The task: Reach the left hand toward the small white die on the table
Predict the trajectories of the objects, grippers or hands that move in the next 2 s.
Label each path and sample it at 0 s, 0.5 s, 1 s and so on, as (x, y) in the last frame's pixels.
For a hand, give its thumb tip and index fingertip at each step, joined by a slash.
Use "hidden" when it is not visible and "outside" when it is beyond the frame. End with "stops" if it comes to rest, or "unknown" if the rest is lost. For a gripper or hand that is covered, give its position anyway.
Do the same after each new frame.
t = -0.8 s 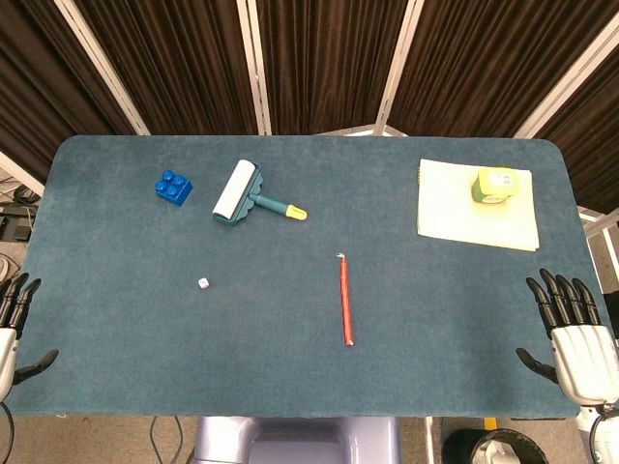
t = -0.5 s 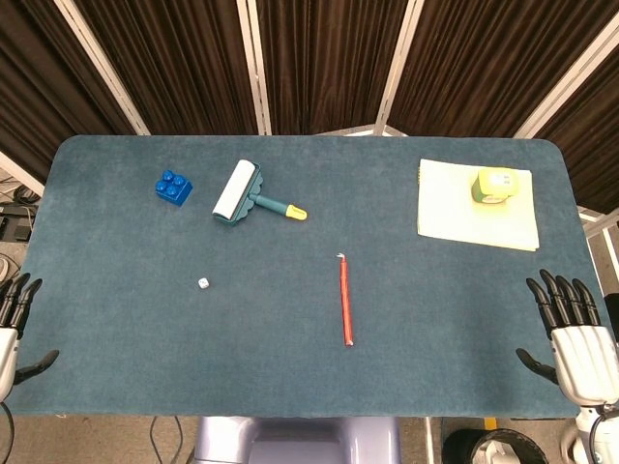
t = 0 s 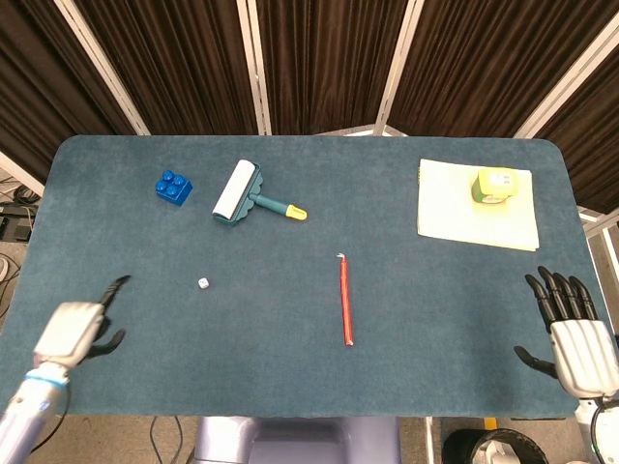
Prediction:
left robot hand: (124, 331)/(130, 276) (175, 304)/(190, 278) (185, 306)/(200, 283) (188, 308)/(203, 287) (178, 310)/(194, 288)

